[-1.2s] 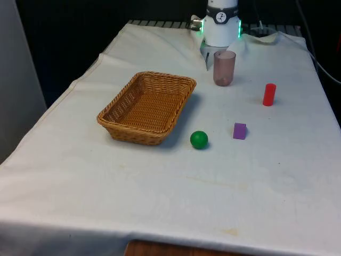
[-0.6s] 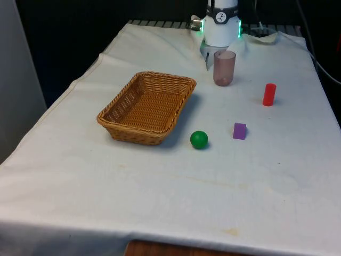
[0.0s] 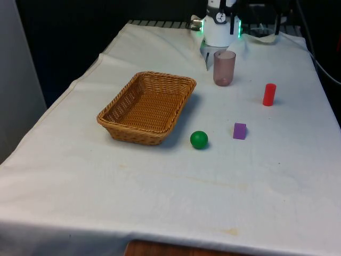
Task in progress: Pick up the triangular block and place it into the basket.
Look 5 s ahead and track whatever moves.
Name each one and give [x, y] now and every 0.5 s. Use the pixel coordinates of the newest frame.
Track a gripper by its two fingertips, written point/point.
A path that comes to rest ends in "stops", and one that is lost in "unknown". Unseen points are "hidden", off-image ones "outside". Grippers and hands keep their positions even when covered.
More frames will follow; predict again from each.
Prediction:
purple triangular block: [240, 131] [240, 131] [240, 131] [240, 131] [240, 131] [240, 131] [240, 128] [240, 125] [243, 113] [240, 95] [226, 84]
black two-finger gripper: [232, 34]/[277, 35] [234, 55]/[277, 56] [232, 78]/[273, 79] [228, 96]/[268, 98] [223, 111]/[261, 115] [222, 119]/[259, 122] [227, 119]/[254, 122] [231, 120]/[250, 122] [235, 109]/[250, 110] [232, 91]/[248, 93] [218, 81]/[234, 82]

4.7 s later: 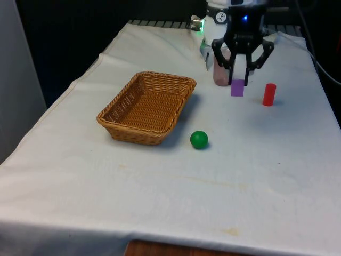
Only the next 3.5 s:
purple triangular block: [238, 88] [218, 81] [196, 79] [173, 81] [155, 91] [145, 102] [142, 105] [139, 109]
black two-finger gripper: [230, 85]/[246, 86] [210, 78]/[226, 79] [189, 76]/[204, 78] [167, 77]/[181, 79] [149, 87]/[162, 91] [140, 97]/[154, 101] [137, 98]/[158, 103] [135, 94]/[166, 101]

